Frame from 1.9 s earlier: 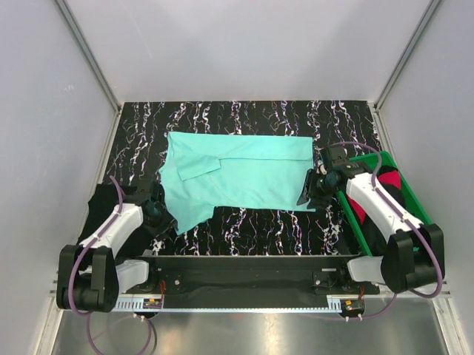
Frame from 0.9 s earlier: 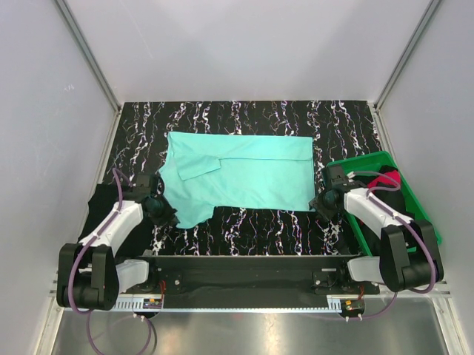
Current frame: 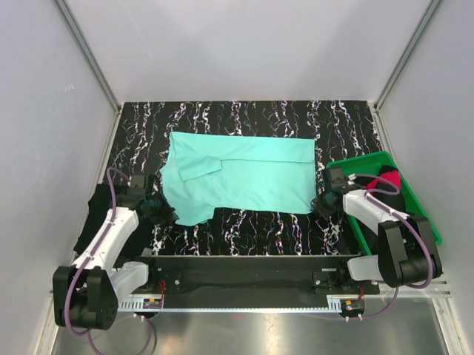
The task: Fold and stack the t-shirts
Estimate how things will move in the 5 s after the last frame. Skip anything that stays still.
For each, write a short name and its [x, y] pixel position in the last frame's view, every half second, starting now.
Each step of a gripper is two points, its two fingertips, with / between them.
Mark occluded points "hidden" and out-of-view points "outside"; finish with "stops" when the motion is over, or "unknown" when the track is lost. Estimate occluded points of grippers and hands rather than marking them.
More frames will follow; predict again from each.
teal t-shirt: [235, 177] [238, 170] [240, 163] [241, 161] [241, 160] [240, 157] stops
robot's left gripper: [177, 217]/[177, 217] [178, 181]/[178, 181] [182, 150]/[182, 150] [183, 141]/[183, 141] [184, 140]/[184, 140] [184, 134]/[184, 134] [185, 134]/[186, 134] [171, 131]/[180, 125] [211, 153]/[212, 152] [219, 145]/[220, 144] [224, 146]/[227, 143]
robot's right gripper: [313, 210]/[313, 210] [310, 188]/[310, 188] [313, 176]/[313, 176] [312, 168]/[312, 168] [311, 164]/[311, 164] [311, 163]/[311, 164] [309, 158]/[313, 160] [310, 145]/[320, 152] [302, 155]/[304, 156] [302, 158]/[304, 159] [305, 163]/[310, 165]

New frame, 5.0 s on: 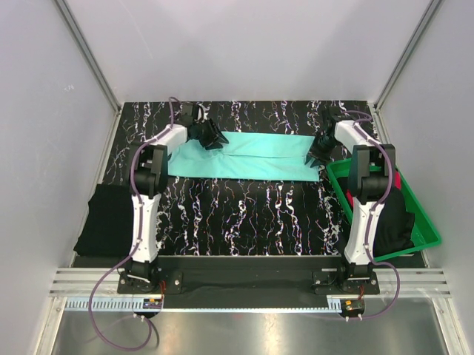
teal t-shirt: [241, 156] [242, 159] [241, 162] [241, 165] [245, 163] [241, 165] [237, 167] [233, 169] stops
robot's left gripper: [222, 145]/[227, 141] [197, 133]/[204, 128] [189, 172]/[194, 168] [186, 159]/[195, 150] [197, 147]/[205, 140] [206, 126]/[214, 120] [214, 123]/[222, 117] [194, 107]/[203, 101] [220, 193]/[221, 192] [228, 204]/[229, 204] [240, 218]/[242, 218]
robot's right gripper: [306, 163]/[311, 166] [307, 175]/[313, 178] [302, 188]/[308, 191] [297, 193]/[308, 197] [288, 199]/[300, 202] [252, 211]/[264, 211] [209, 211]/[221, 210] [228, 204]/[241, 202] [261, 198]/[264, 199] [264, 207]/[264, 207] [263, 209]/[263, 209]

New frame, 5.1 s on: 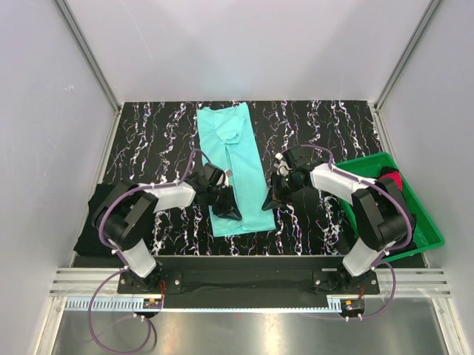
teal t-shirt: [234, 171] [234, 171] [234, 173] [234, 173] [234, 173] [234, 173] [234, 173] [233, 168] [231, 154] [229, 143] [229, 140]
robot's left gripper: [239, 218]/[242, 217] [241, 211]/[243, 210] [228, 226]/[237, 224] [203, 221]/[213, 215] [201, 236]/[212, 228] [208, 237]/[215, 231] [211, 238]/[217, 233] [213, 236]/[213, 236] [215, 204]/[215, 204] [202, 154]/[202, 154] [203, 145]/[203, 145]
robot's right gripper: [262, 208]/[263, 209] [258, 205]/[266, 208] [272, 210]/[281, 215] [273, 218]/[282, 223] [271, 220]/[279, 225] [269, 224]/[276, 229] [271, 225]/[277, 229] [274, 228]/[275, 228] [266, 194]/[266, 194] [258, 144]/[258, 144] [258, 139]/[258, 139]

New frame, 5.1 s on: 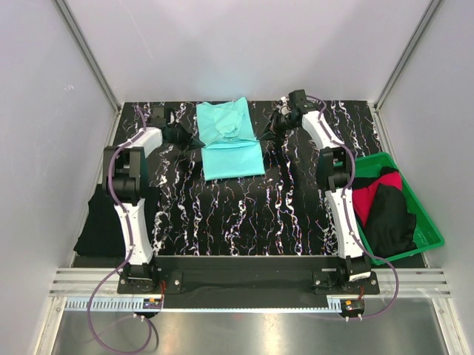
teal t-shirt: [229, 140] [229, 138] [229, 138] [229, 138] [227, 137] [227, 137] [227, 138] [224, 143] [224, 151] [223, 159] [222, 163]
robot's left gripper: [204, 144]/[204, 144] [192, 146]/[197, 140] [198, 146]/[204, 141] [218, 149]/[222, 144] [206, 135]/[210, 130] [210, 132]/[215, 125] [214, 172]/[217, 168] [207, 166]/[211, 163] [203, 178]/[206, 175] [200, 202]/[205, 198] [189, 194]/[197, 186]
robot's right gripper: [258, 139]/[258, 139] [255, 125]/[258, 130] [266, 134]/[269, 138] [253, 154]/[255, 157] [246, 136]/[247, 138] [243, 132]/[244, 134] [247, 124]/[248, 127] [235, 146]/[236, 148] [245, 168]/[247, 170] [255, 191]/[257, 193] [262, 196]/[267, 203]

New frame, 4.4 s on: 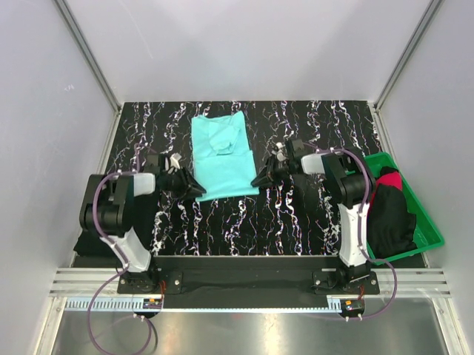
teal t-shirt: [223, 158] [222, 162] [222, 167] [221, 169] [221, 168] [220, 166] [220, 166] [224, 172] [229, 187] [231, 206] [229, 217]
robot's left gripper: [201, 196]/[205, 192] [191, 195]/[200, 189] [189, 221]/[194, 208] [191, 217]/[192, 207] [193, 214]/[194, 207] [194, 212]/[194, 210] [194, 209]/[194, 209] [193, 211]/[193, 211] [192, 220]/[192, 220] [189, 235]/[189, 235] [185, 242]/[185, 242]
robot's right gripper: [252, 184]/[254, 186] [264, 198]/[268, 203] [259, 200]/[265, 211] [253, 199]/[257, 211] [251, 199]/[254, 209] [251, 200]/[253, 207] [253, 202]/[254, 204] [255, 208]/[255, 208] [259, 222]/[259, 222] [266, 248]/[266, 248] [266, 259]/[266, 259]

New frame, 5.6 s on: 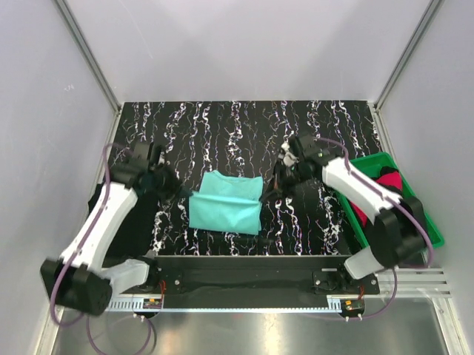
teal t-shirt: [226, 203] [232, 177] [238, 168] [241, 171] [241, 171] [240, 179] [237, 185] stops
robot's left gripper: [191, 193]/[191, 193] [205, 147]/[205, 147] [217, 134]/[218, 134] [204, 133]/[214, 128] [198, 171]/[209, 168] [190, 176]/[202, 172] [222, 176]/[236, 176] [236, 188]/[253, 194] [240, 189]/[254, 196] [244, 184]/[254, 190] [247, 183]/[247, 183]
robot's right gripper: [260, 200]/[260, 200] [265, 168]/[265, 168] [267, 166]/[267, 166] [273, 159]/[279, 167] [272, 148]/[277, 153] [262, 183]/[267, 188] [271, 187]/[276, 193] [264, 169]/[270, 177] [267, 184]/[267, 185] [267, 187]/[267, 188] [263, 184]/[263, 184]

